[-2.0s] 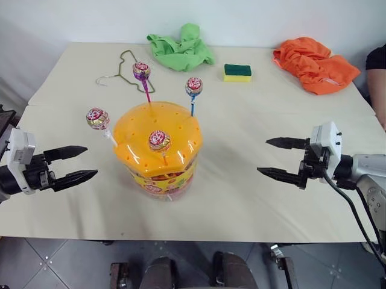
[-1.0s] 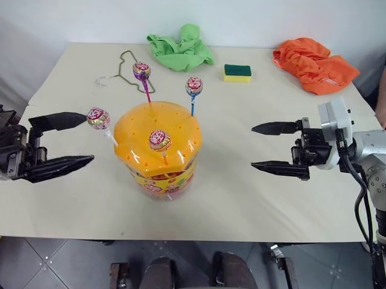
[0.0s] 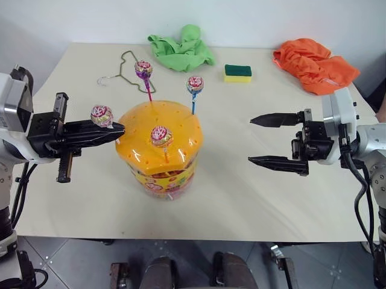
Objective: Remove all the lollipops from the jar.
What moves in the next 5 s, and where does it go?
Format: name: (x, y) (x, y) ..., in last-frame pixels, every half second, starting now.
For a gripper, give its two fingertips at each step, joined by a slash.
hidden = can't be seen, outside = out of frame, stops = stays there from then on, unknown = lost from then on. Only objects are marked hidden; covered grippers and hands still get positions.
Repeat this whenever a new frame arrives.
white-stick lollipop: (104, 122) (87, 117) (69, 112) (81, 148) (84, 151) (89, 149) (90, 148) (89, 149) stops
purple lollipop: (145, 76) (147, 76) (150, 75) (149, 75) (148, 75) (155, 74) (151, 64) (135, 41) (97, 53) (75, 92) (53, 131)
blue lollipop: (195, 92) (196, 92) (197, 92) (196, 92) (194, 91) (201, 90) stops
left gripper: (124, 127)/(124, 131) (102, 121)/(101, 125) (80, 116)/(78, 119) (87, 148)/(86, 151) (90, 123)/(92, 126) (120, 68)/(138, 92) (153, 54)/(162, 79) (144, 43)/(149, 55) (109, 60)/(110, 62) (88, 88)/(90, 91) (68, 117)/(69, 120)
right gripper: (250, 121)/(248, 158) (254, 115)/(254, 154) (259, 110)/(259, 150) (258, 105)/(256, 143) (262, 106)/(259, 143) (279, 102)/(271, 140) (289, 103)/(278, 142) (297, 101)/(283, 141) (295, 101)/(283, 143) (287, 101)/(279, 142) (280, 101)/(275, 141)

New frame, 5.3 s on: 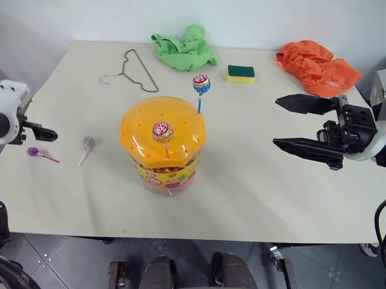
white-stick lollipop: (86, 149) (85, 150) (81, 152) (78, 152) (77, 152) (78, 152) (80, 152) (78, 153) stops
purple lollipop: (40, 154) (39, 155) (35, 157) hidden hidden hidden (34, 158) (32, 159) (32, 160) hidden hidden
orange lollipop: (163, 137) (162, 137) (158, 138) (154, 140) (171, 113) (225, 120) (300, 152) (313, 150) (310, 150) (307, 152) (307, 152)
blue lollipop: (201, 90) (199, 90) (195, 90) (191, 91) hidden hidden (192, 90) (189, 89) stops
left gripper: (55, 134)/(57, 137) (82, 112)/(83, 130) (103, 104)/(102, 136) (105, 120)/(101, 154) (107, 123)/(103, 157) (102, 116)/(97, 152) (91, 104)/(85, 144) (95, 103)/(88, 144) (96, 99)/(90, 140) (96, 105)/(89, 147) (93, 111)/(87, 156)
right gripper: (275, 102)/(273, 141) (234, 113)/(233, 158) (186, 123)/(186, 172) (157, 129)/(155, 162) (156, 119)/(155, 133) (209, 129)/(209, 134) (295, 157)/(294, 159) (312, 154)/(299, 159) (275, 115)/(261, 134) (216, 90)/(210, 116) (188, 91)/(186, 104)

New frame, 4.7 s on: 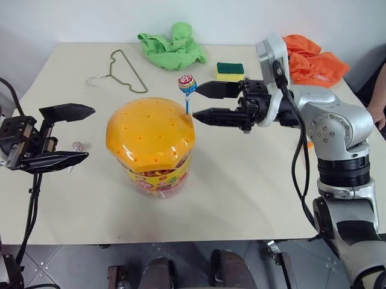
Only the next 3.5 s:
blue lollipop: (187, 90) (187, 90) (234, 45) (293, 131) (279, 153) (276, 160) stops
left gripper: (95, 111)/(89, 154) (92, 111)/(86, 157) (93, 108)/(87, 151) (83, 101)/(80, 141) (61, 120)/(61, 155) (59, 123)/(60, 157) (74, 142)/(81, 167) (93, 166)/(107, 179)
right gripper: (194, 90)/(192, 115) (183, 92)/(182, 96) (230, 45)/(228, 50) (291, 130)/(289, 132) (277, 151)/(276, 153) (279, 154)/(265, 159) (263, 158)/(250, 174) (238, 165)/(232, 190)

